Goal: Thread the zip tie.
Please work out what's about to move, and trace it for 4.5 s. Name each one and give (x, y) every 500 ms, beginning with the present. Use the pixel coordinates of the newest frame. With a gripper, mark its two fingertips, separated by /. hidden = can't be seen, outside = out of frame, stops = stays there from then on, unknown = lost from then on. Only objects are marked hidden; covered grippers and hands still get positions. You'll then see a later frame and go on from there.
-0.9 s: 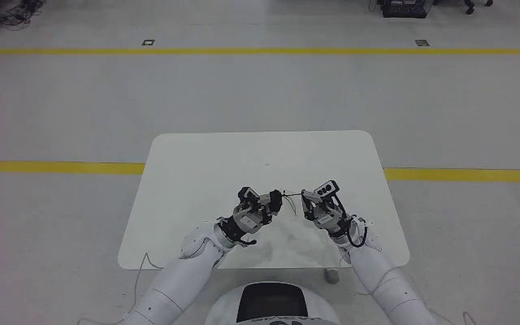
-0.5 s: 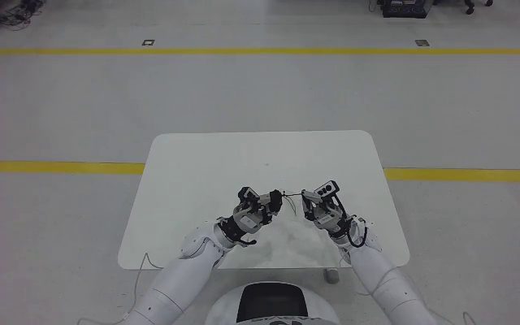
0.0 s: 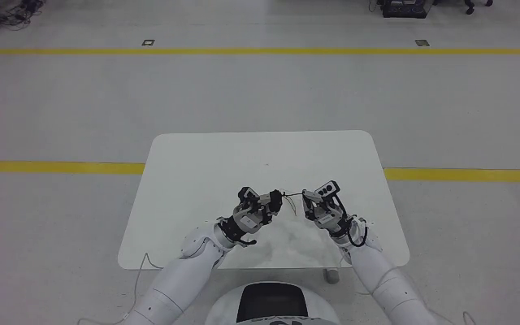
black zip tie: (292, 194) (292, 194) (291, 194) (291, 194) (291, 197) (288, 198) (285, 192) (282, 186) (269, 178) (269, 178)
robot's left gripper: (281, 195)/(281, 195) (281, 195)/(281, 195) (281, 195)/(281, 195) (281, 195)/(281, 195) (281, 195)/(281, 195) (281, 195)/(281, 195) (277, 187)/(277, 187) (272, 180)/(272, 180) (256, 172)/(256, 172) (256, 172)/(256, 172)
robot's right gripper: (302, 193)/(301, 193) (303, 192)/(302, 192) (301, 192)/(301, 192) (302, 192)/(301, 192) (302, 192)/(302, 192) (325, 180)/(294, 200) (337, 178)/(295, 201) (352, 179)/(305, 198) stops

